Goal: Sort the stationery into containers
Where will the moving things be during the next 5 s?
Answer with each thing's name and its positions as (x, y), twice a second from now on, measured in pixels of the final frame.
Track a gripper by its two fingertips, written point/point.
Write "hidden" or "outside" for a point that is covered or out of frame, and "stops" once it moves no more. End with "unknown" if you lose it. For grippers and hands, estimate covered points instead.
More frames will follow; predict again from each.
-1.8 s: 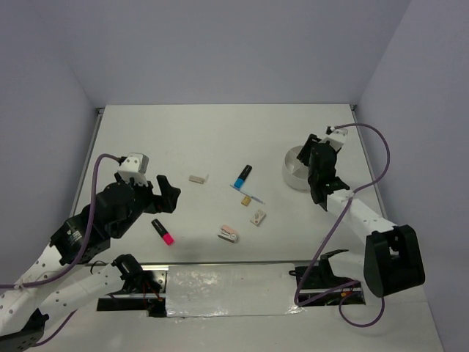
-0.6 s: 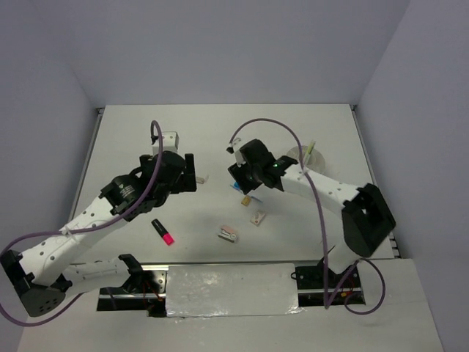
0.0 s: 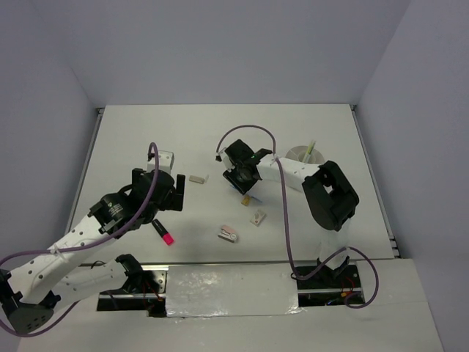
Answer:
thin blue pen: (247, 194) (244, 194) (245, 192) (259, 178) (268, 174) (270, 175) (269, 175) (268, 176) (253, 179) (232, 183) (218, 185)
clear pen cap: (207, 177) (207, 177) (207, 177) hidden (207, 177) hidden hidden hidden hidden hidden (212, 150)
robot's left gripper: (152, 190)/(179, 194) (153, 190)/(180, 194) (154, 190)/(181, 195) (178, 181)/(203, 185) (199, 173)/(214, 177) (200, 173)/(211, 176) (202, 176)/(210, 178) (206, 177)/(207, 177) (217, 153)/(217, 153) (208, 147)/(208, 147) (211, 150)/(212, 149)
robot's right gripper: (241, 192)/(246, 187) (241, 195)/(244, 193) (241, 195)/(242, 194) (251, 166)/(253, 165) (267, 162)/(268, 161) (266, 167)/(268, 166) (265, 167)/(267, 166) (264, 167)/(266, 166) (251, 176)/(252, 176) (223, 185)/(224, 184) (216, 182)/(217, 181)

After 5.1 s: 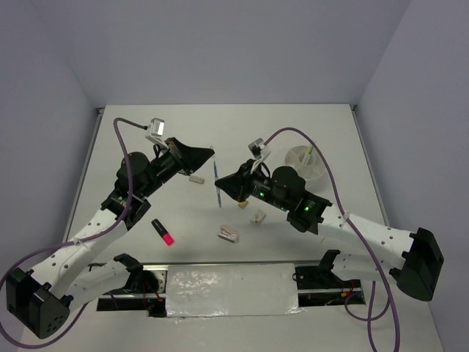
thin blue pen: (218, 184) (217, 183) (217, 184) (218, 184) (218, 182) (219, 177) (218, 169) (214, 172) (213, 177) (213, 180) (212, 181)
robot's left gripper: (212, 150)/(212, 150) (213, 151)/(214, 151) (213, 151)/(213, 151) (213, 151)/(213, 151) (213, 151)/(213, 151) (214, 152)/(215, 152) (213, 155)/(219, 157) (215, 158)/(217, 159) (217, 168)/(218, 170) (210, 158)/(219, 170) (209, 154)/(214, 159)
robot's right gripper: (216, 181)/(217, 181) (216, 180)/(217, 179) (215, 182)/(216, 181) (217, 182)/(218, 181) (216, 180)/(218, 179) (217, 175)/(218, 174) (216, 166)/(218, 165) (211, 168)/(213, 167) (205, 181)/(206, 179) (203, 183)/(204, 182) (201, 185)/(202, 184)

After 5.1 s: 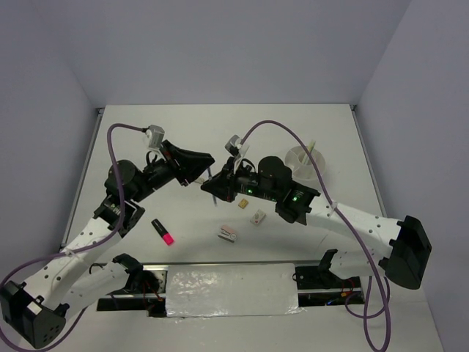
thin blue pen: (212, 181) (207, 171) (202, 168) (217, 163) (252, 155) hidden hidden hidden hidden hidden (309, 153)
robot's left gripper: (210, 155)/(213, 158) (209, 149)/(210, 150) (206, 145)/(207, 145) (203, 142)/(208, 146) (163, 144)/(187, 140) (171, 172)/(196, 171) (171, 181)/(196, 183) (156, 187)/(183, 192) (149, 187)/(177, 190) stops
robot's right gripper: (201, 186)/(202, 184) (198, 174)/(200, 173) (196, 170)/(197, 169) (188, 168)/(189, 166) (219, 160)/(221, 159) (310, 138)/(312, 139) (317, 145)/(319, 146) (307, 145)/(318, 149) (284, 140)/(309, 145) (251, 188)/(275, 193) (250, 206)/(266, 212)

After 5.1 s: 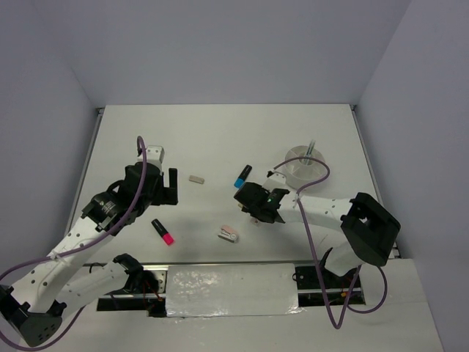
small white staple box: (258, 217) (258, 217) hidden hidden hidden (265, 171) (250, 169) (239, 169) (236, 167) (262, 150) (282, 148)
robot's left gripper: (149, 187)/(176, 189) (149, 187)/(176, 189) (150, 187)/(177, 190) (151, 187)/(178, 190) (162, 187)/(187, 191) (229, 184)/(242, 192) (240, 173)/(250, 182) (237, 174)/(244, 179) (237, 173)/(241, 175) (260, 156)/(264, 157) (282, 155)/(285, 156)
robot's right gripper: (250, 206)/(265, 212) (253, 212)/(268, 218) (253, 210)/(260, 213) (293, 178)/(298, 184) (301, 161)/(307, 165) (257, 160)/(263, 163) (242, 166)/(248, 169) (237, 167)/(243, 169) (236, 164)/(255, 171) (304, 159)/(322, 174) (323, 166)/(341, 182)

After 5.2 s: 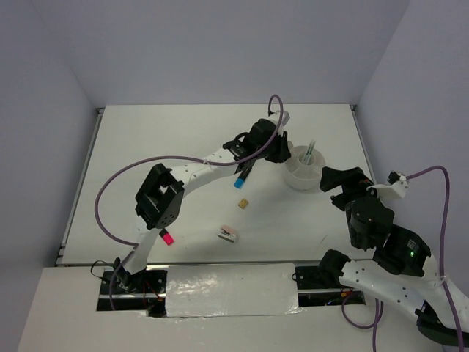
small white staple box: (289, 148) (290, 153) (291, 158) (291, 167) (289, 166) (289, 166) (289, 166) (289, 166) (289, 166) hidden (289, 166)
robot's left gripper: (285, 154)/(289, 155) (287, 158)/(290, 159) (288, 160)/(293, 160) (287, 161)/(297, 162) (247, 149)/(269, 151) (168, 165)/(195, 165) (137, 189)/(165, 189) stops
robot's right gripper: (325, 167)/(343, 182) (326, 168)/(345, 183) (328, 168)/(346, 183) (327, 169)/(346, 183) (311, 168)/(333, 178) (242, 189)/(266, 182) (239, 188)/(254, 190) (236, 198)/(249, 202) (244, 202)/(249, 204) (244, 184)/(249, 185) (298, 148)/(304, 149)

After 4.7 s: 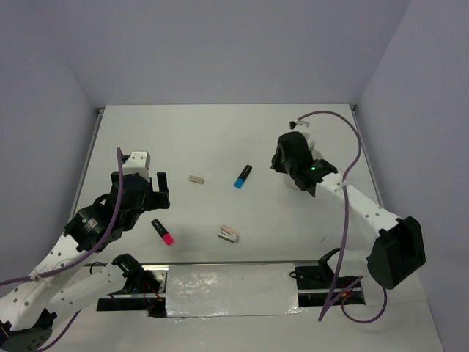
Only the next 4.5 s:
robot's left gripper: (139, 188)/(167, 189) (140, 188)/(168, 189) (141, 187)/(169, 188) (141, 187)/(169, 189) (140, 187)/(168, 189) (140, 187)/(168, 189) (140, 187)/(168, 189) (166, 179)/(192, 176) (184, 177)/(204, 167) (183, 180)/(198, 168)
robot's right gripper: (273, 160)/(278, 161) (303, 136)/(308, 138) (300, 137)/(304, 141) (299, 141)/(302, 145) (299, 142)/(302, 147) (298, 141)/(303, 149) (286, 134)/(292, 141) (247, 116)/(271, 121) (262, 154)/(286, 149) (258, 160)/(281, 154)

